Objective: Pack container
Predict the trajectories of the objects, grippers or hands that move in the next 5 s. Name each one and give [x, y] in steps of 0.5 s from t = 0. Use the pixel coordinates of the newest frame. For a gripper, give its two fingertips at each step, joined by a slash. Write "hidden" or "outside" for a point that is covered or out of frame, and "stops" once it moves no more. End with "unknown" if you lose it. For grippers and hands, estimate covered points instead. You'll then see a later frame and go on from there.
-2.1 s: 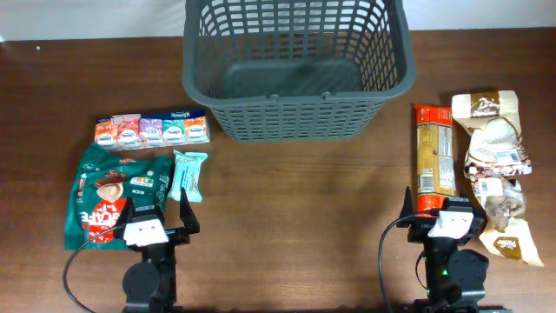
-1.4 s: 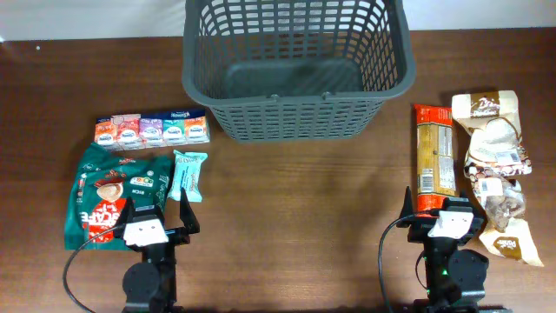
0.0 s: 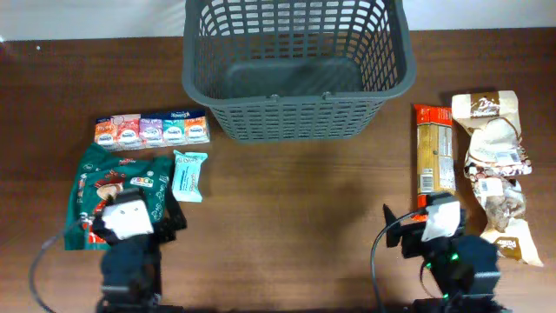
green Nescafe coffee bag: [117, 199] [117, 199] [117, 199] [117, 199] [117, 199] [118, 200] [124, 198] [100, 160] [39, 84] [98, 77] [231, 195]
robot's left gripper: [113, 194]/[165, 182] [87, 127]/[145, 120] [97, 146]/[150, 140] [55, 179]/[107, 161] [55, 186]/[100, 178] [77, 192]/[114, 190] [116, 189]/[117, 189] [97, 171]/[97, 171] [13, 72]/[13, 72] outside outside
robot's right gripper: [387, 204]/[432, 195] [408, 152]/[462, 140] [442, 124]/[494, 130] [431, 128]/[474, 138] [420, 139]/[460, 150] stops

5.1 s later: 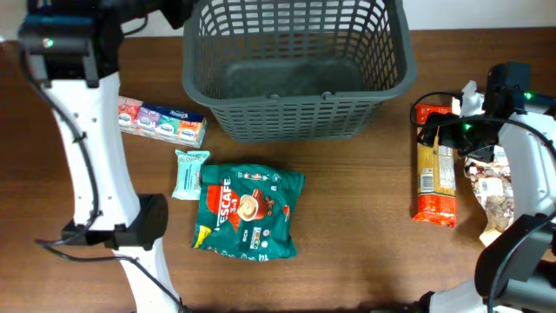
green Nescafe coffee bag: [248, 211] [248, 211] [248, 211] [248, 211] [248, 211] [251, 209] [255, 207] [249, 203] [232, 178] [217, 129] [219, 75]
robot's left gripper: outside [227, 44]/[232, 47] [184, 78]/[199, 86] [201, 150]/[228, 157] [220, 204]/[251, 206] [223, 221]/[259, 223] [242, 218]/[249, 218] [243, 217]/[250, 217] [223, 183]/[231, 184] [204, 152]/[214, 154] [199, 82]/[210, 85]

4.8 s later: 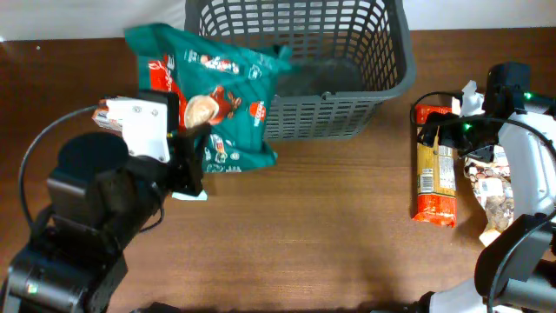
green Nescafe coffee bag: [208, 99] [235, 40] [252, 29] [261, 50] [260, 66] [260, 74] stops
multicolour Kleenex tissue multipack: [149, 121] [149, 121] [149, 121] [149, 121] [149, 121] [149, 121] [149, 121] [149, 121] [150, 123] [136, 98] [116, 19]
robot's left gripper: [192, 120]/[204, 122] [220, 29]/[231, 31] [237, 39]/[246, 39] [235, 37]/[260, 40] [186, 5]/[225, 10] [66, 98]/[115, 75] [99, 113]/[128, 78] [142, 132]/[156, 99] [155, 134]/[160, 120] [139, 94]/[142, 87] outside

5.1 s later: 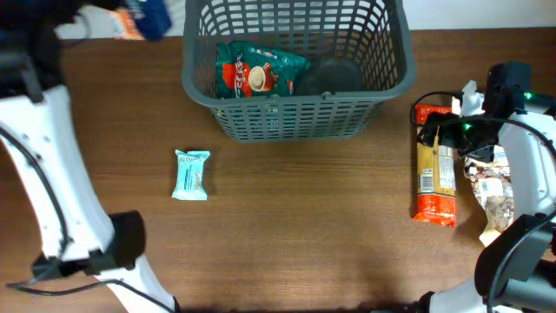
multicolour Kleenex tissue multipack: [113, 9] [245, 17] [296, 31] [317, 47] [323, 59] [320, 64] stops
robot's left gripper: outside outside/[266, 9] [292, 25]/[294, 36] [303, 28]/[307, 45] [296, 10]/[312, 52] outside [53, 65]/[107, 51] [133, 140]/[165, 134] [151, 164]/[183, 162] [171, 172]/[200, 175] [168, 164]/[196, 167]

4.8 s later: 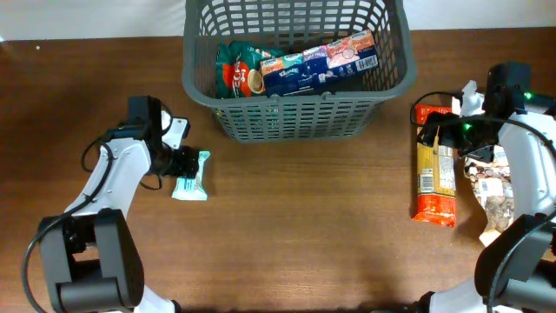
small teal wipes packet: [191, 175] [191, 175] [192, 175] [184, 174] [143, 99] [149, 32] [243, 38] [304, 64] [321, 101] stops
robot's left gripper: [168, 165]/[197, 168] [170, 172]/[197, 175] [174, 177]/[200, 179] [186, 178]/[188, 178] [152, 130]/[156, 129] [138, 13]/[143, 15] [254, 21]/[257, 24] [311, 60]/[312, 63] [306, 37]/[325, 75] outside [71, 57]/[115, 37]

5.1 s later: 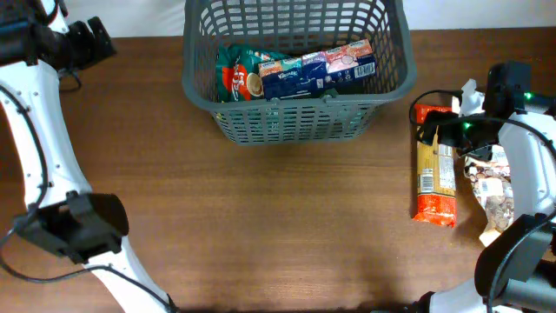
beige and brown snack pouch: [506, 218] [506, 218] [506, 218] [506, 218] [506, 218] [506, 218] [502, 218] [498, 217] [496, 211] [484, 165] [453, 73]
robot's left gripper: [71, 65]/[112, 44] [80, 78]/[119, 57] stops
robot's right gripper: [418, 137]/[456, 148] [469, 152]/[512, 165] [496, 165]/outside [481, 189]/[533, 194] [477, 205]/[522, 209] [482, 207]/[529, 218] [478, 209]/[521, 219] [474, 212]/[510, 220] [484, 216]/[499, 219] [507, 166]/[515, 170] [496, 33]/[505, 34]

